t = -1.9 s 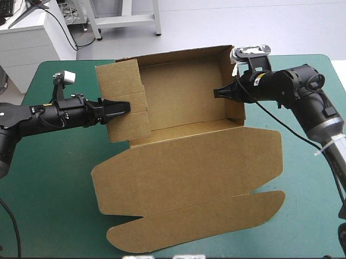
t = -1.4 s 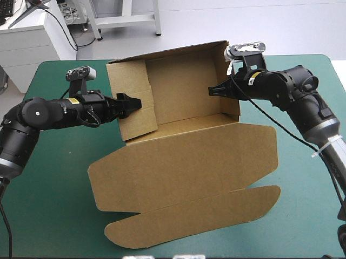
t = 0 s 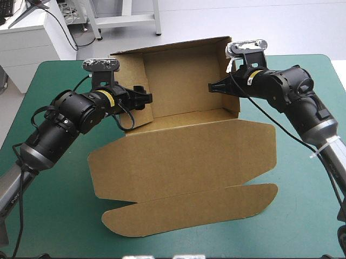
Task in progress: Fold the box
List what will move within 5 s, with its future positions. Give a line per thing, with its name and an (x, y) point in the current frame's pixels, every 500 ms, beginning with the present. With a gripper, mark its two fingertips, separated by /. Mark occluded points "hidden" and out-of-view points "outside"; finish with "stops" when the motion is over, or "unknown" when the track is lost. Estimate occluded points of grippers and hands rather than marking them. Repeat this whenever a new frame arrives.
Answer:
brown cardboard box: (182, 141) (183, 144) (181, 159) (190, 172) (196, 180) (200, 179) (200, 175) stops
left gripper: (141, 88)/(117, 86) (123, 90)/(118, 90) (128, 101)/(123, 101) (143, 113)/(137, 113) (151, 123)/(144, 123) (152, 126)/(146, 125) (162, 114)/(144, 111) (169, 97)/(148, 98) (141, 121)/(121, 116) (92, 175)/(82, 169) (69, 212)/(66, 210)
right gripper: (225, 81)/(231, 81) (226, 84)/(232, 83) (225, 97)/(231, 97) (231, 113)/(236, 112) (234, 124)/(240, 123) (229, 125)/(244, 122) (222, 114)/(246, 111) (224, 100)/(251, 97) (232, 105)/(258, 102) (230, 119)/(255, 115) (228, 124)/(246, 120)

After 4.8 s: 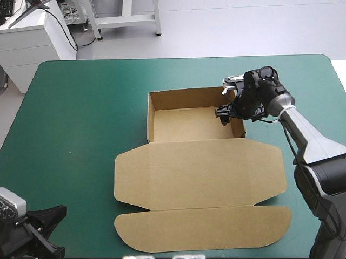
brown cardboard box: (200, 174) (198, 175) (245, 141) (285, 129) (300, 140) (302, 144) stops
left gripper: (65, 208)/(63, 207) (74, 216)/(72, 213) (74, 215)/(72, 212) (75, 214)/(72, 211) (75, 214)/(72, 211) (75, 214)/(72, 211) (75, 214)/(72, 211) (75, 211)/(73, 208) (77, 212)/(74, 209) (79, 218)/(76, 215) (80, 219)/(77, 216)
right gripper: (224, 125)/(250, 120) (234, 123)/(240, 121) (287, 95)/(293, 94) outside outside outside (328, 85)/(345, 88) (294, 115)/(316, 113) (276, 151)/(300, 146) (279, 180)/(305, 175) (284, 184)/(302, 180)

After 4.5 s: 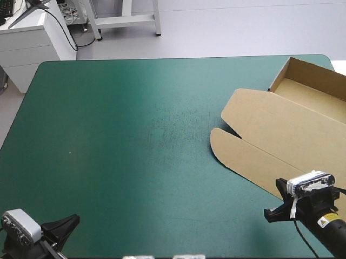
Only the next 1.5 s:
right gripper: (279, 180)/(305, 175) (284, 184)/(302, 180) (289, 187)/(299, 186) (293, 190)/(296, 190)

